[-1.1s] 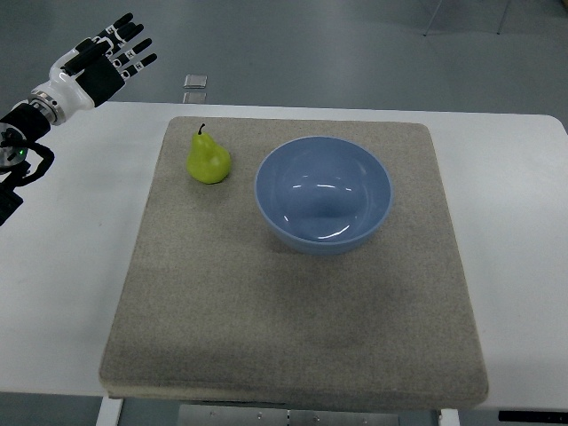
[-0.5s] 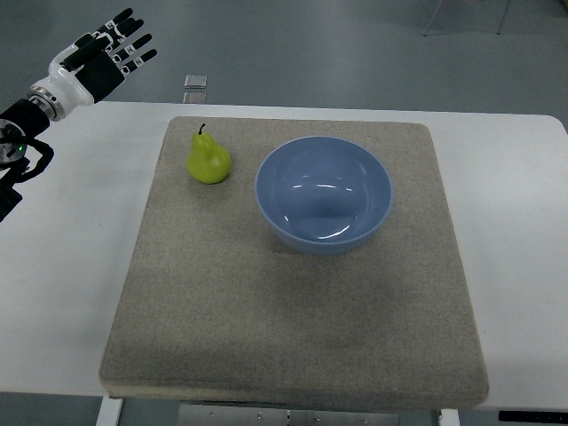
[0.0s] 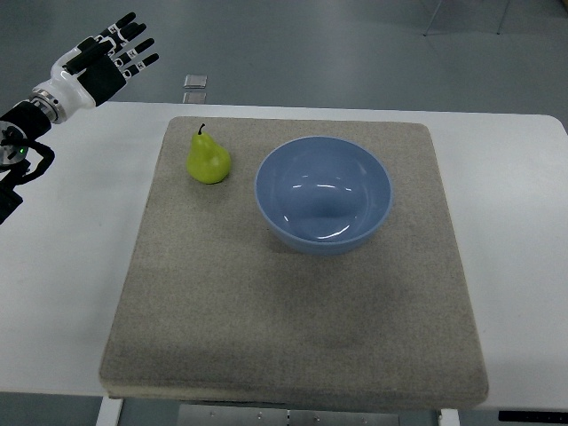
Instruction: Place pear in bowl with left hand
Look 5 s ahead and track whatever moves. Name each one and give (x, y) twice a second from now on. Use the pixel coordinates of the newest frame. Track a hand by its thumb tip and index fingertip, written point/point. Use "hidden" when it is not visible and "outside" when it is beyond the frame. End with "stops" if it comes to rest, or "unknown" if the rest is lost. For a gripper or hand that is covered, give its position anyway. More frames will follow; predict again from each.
green pear: (209, 160) (209, 160) (209, 160) (209, 160) (209, 160) (209, 160) (209, 156) (209, 149) (227, 125) (272, 134) (310, 172)
black and white robot hand: (111, 44)/(134, 14) (162, 68)/(154, 34) (175, 103)/(182, 47) (190, 146)/(220, 87) (189, 171)/(231, 121) (192, 180)/(232, 138) (196, 177)/(231, 141) (197, 169)/(228, 137) (214, 147)/(250, 114) (254, 156)/(301, 126) (289, 190)/(340, 167)

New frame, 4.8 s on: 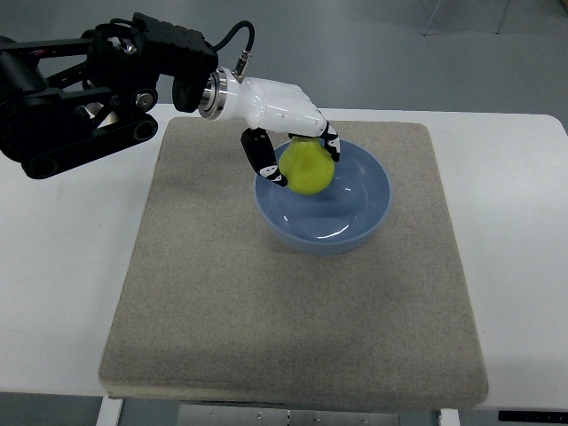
green pear: (307, 165) (314, 179) (314, 181) (310, 194) (316, 214) (309, 212) stops
black and white robot hand: (286, 184)/(337, 160) (293, 197)/(343, 175) (295, 198)/(344, 175) (291, 198)/(356, 167) (298, 173)/(365, 122) (304, 99)/(334, 17) (259, 91)/(266, 29) (206, 72)/(206, 35) (142, 83)/(165, 58) (116, 70)/(146, 43) (105, 58)/(135, 30)

